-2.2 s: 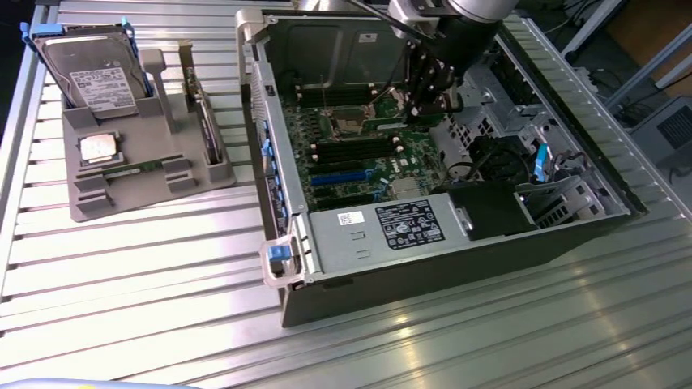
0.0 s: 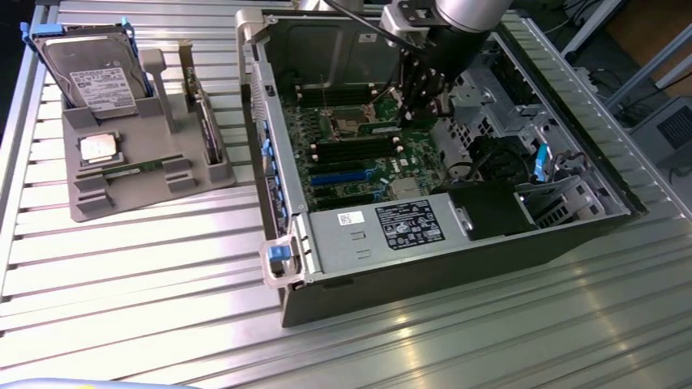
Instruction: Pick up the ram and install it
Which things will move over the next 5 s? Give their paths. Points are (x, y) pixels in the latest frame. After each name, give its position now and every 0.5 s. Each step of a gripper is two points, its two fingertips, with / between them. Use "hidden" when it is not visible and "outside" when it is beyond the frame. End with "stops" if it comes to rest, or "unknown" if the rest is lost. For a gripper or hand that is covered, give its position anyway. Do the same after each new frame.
green RAM stick: (393, 128) (386, 130) (382, 132) (373, 135) (365, 138) (365, 143) (362, 143) (359, 143) (358, 145) stops
black robot gripper: (401, 129)/(399, 123) (396, 131)/(394, 125) (390, 133)/(388, 128) (381, 135)/(378, 130) (373, 138)/(371, 133) (371, 142)/(370, 136) (369, 142)/(368, 136) (367, 142)/(366, 137) (365, 143)/(364, 138) stops

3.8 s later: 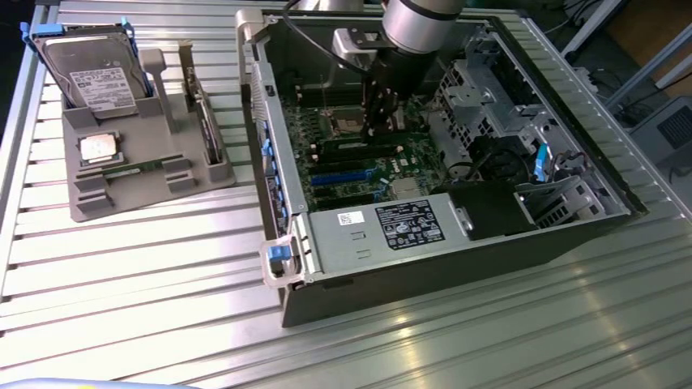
black robot gripper: (365, 143)/(364, 137) (365, 145)/(364, 139) (364, 147)/(363, 141) (363, 148)/(362, 143) (362, 149)/(361, 144) (362, 149)/(361, 144) (365, 149)/(363, 143) (376, 146)/(375, 140) (388, 143)/(386, 137) (400, 140)/(397, 134) (412, 138)/(409, 131)

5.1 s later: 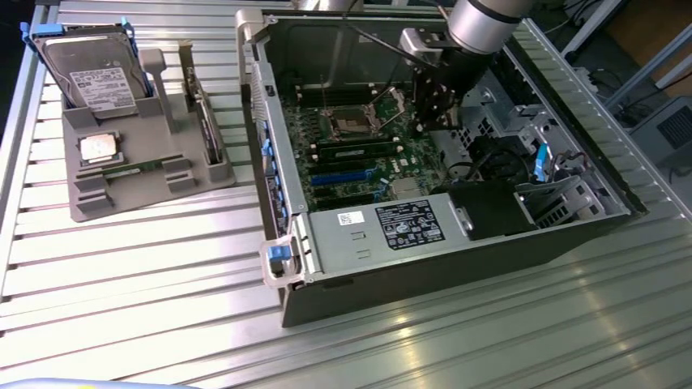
black robot gripper: (414, 137)/(411, 131) (431, 129)/(428, 123) (442, 118)/(438, 113) (441, 117)/(438, 112) (435, 120)/(433, 114) (421, 128)/(418, 122) (410, 133)/(408, 128) (402, 139)/(401, 134) (394, 145)/(393, 139) (378, 144)/(377, 139) (362, 144)/(361, 138)

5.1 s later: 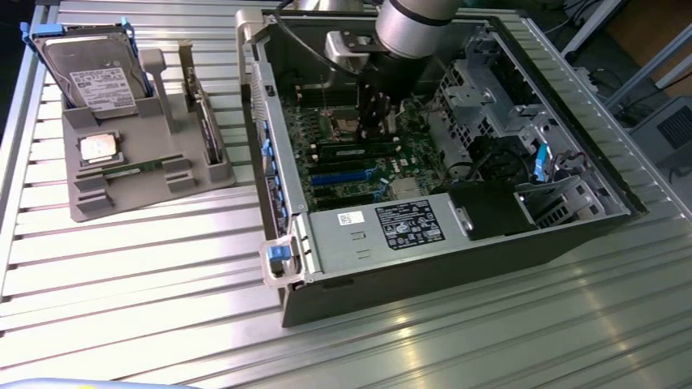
black robot gripper: (359, 144)/(358, 138) (340, 148)/(339, 142) (331, 151)/(330, 145) (329, 153)/(328, 148) (342, 150)/(341, 145) (360, 147)/(359, 141) (386, 142)/(384, 136) (404, 138)/(401, 133) (416, 134)/(414, 129) (421, 130)/(419, 125) (426, 126)/(424, 120)

